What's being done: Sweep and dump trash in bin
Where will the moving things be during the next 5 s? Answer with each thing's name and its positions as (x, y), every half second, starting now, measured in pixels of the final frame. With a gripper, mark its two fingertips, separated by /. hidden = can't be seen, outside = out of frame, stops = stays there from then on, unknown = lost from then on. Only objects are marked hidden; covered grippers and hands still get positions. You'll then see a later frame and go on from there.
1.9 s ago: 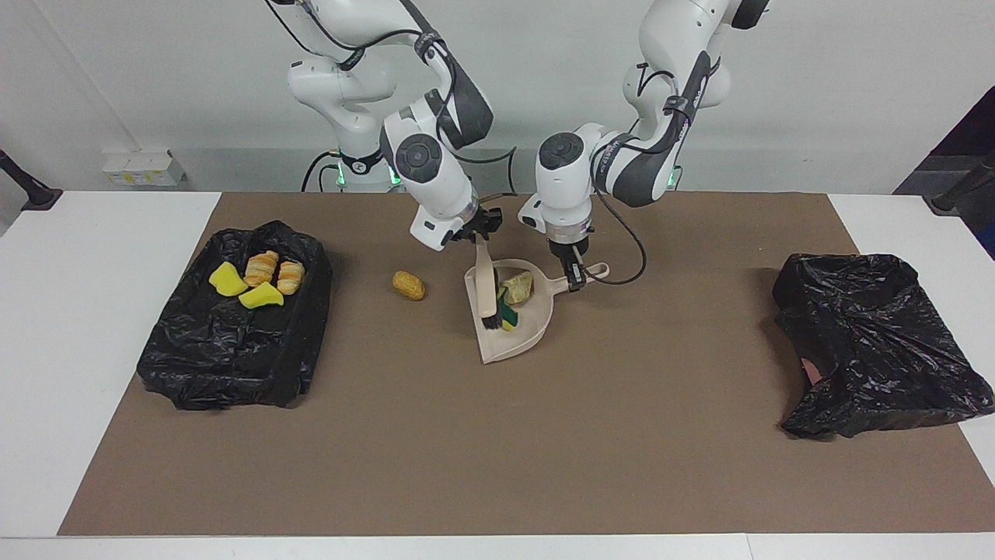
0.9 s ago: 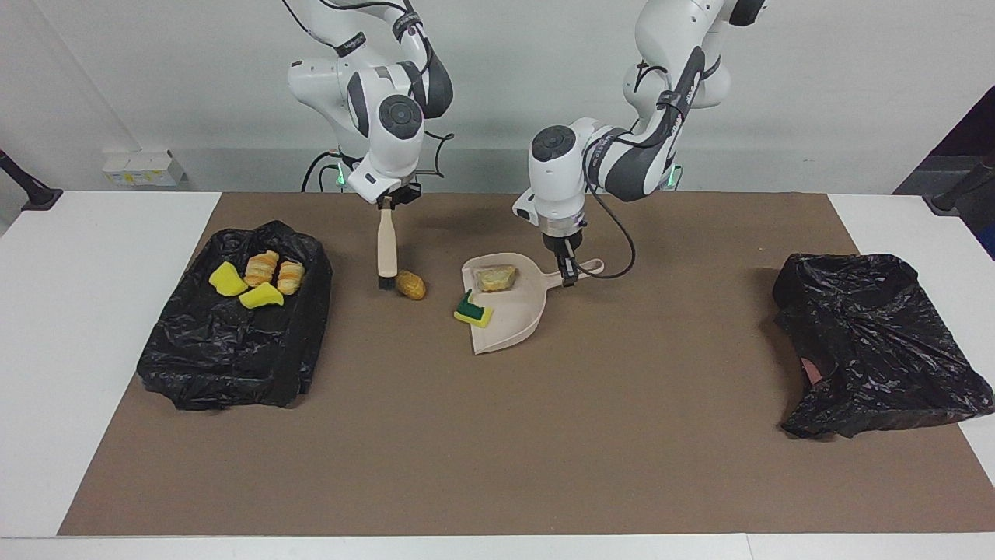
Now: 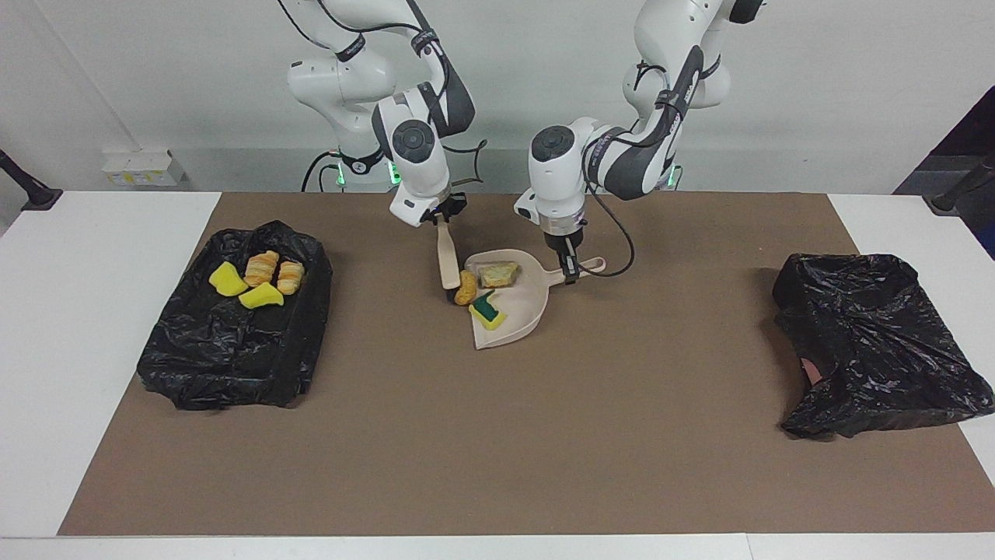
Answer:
beige hand brush: (446, 254) (467, 247) (467, 234) (469, 223) (499, 222) (518, 226) stops
beige dustpan: (513, 296) (518, 293) (538, 298) (605, 306) (715, 311) (830, 311) (906, 308) (930, 293) (940, 276) (949, 266) (953, 250)
green and yellow sponge: (487, 313) (496, 316) (519, 324) (592, 334) (718, 342) (845, 344) (921, 338) (938, 323) (939, 313) (941, 315) (922, 322)
golden oval nugget: (465, 288) (489, 292) (515, 299) (584, 308) (699, 317) (816, 320) (887, 320) (875, 320) stops
pale pastry piece: (499, 274) (517, 275) (543, 280) (607, 286) (711, 289) (820, 288) (890, 284) (879, 279) (846, 285) stops
robot's left gripper: (567, 273)/(570, 283) (571, 276)/(573, 286) (591, 285)/(593, 296) (647, 291)/(650, 303) (757, 292)/(766, 304) (894, 274)/(909, 285) (993, 264)/outside outside outside outside outside
robot's right gripper: (436, 222)/(446, 220) (465, 214)/(474, 211) (450, 204)/(460, 201) (462, 183)/(473, 182) (507, 177)/(518, 177) (510, 197)/(520, 197) (511, 201)/(520, 200) (513, 205)/(523, 204) (505, 206)/(530, 205) (483, 232)/(522, 231) (394, 268)/(439, 267)

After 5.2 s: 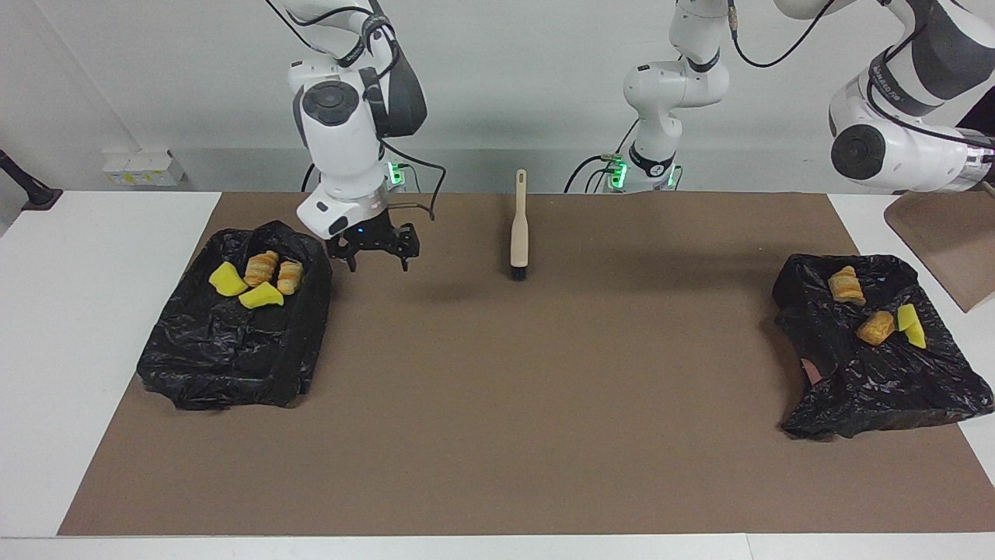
beige dustpan: (953, 243) (842, 272) (721, 309) (628, 340) (564, 372) (533, 383) (524, 386) stops
robot's left gripper: outside (903, 212)/(917, 223) (766, 243)/(782, 251) (636, 271)/(651, 275) (554, 303)/(569, 304) (522, 321)/(537, 321) (513, 323)/(535, 323) (520, 320)/(565, 319) (596, 284)/(646, 286) (688, 231)/(742, 237) (771, 170)/(831, 175)
robot's right gripper: (358, 269)/(405, 268) (265, 244)/(318, 243) (214, 188)/(273, 186) stops

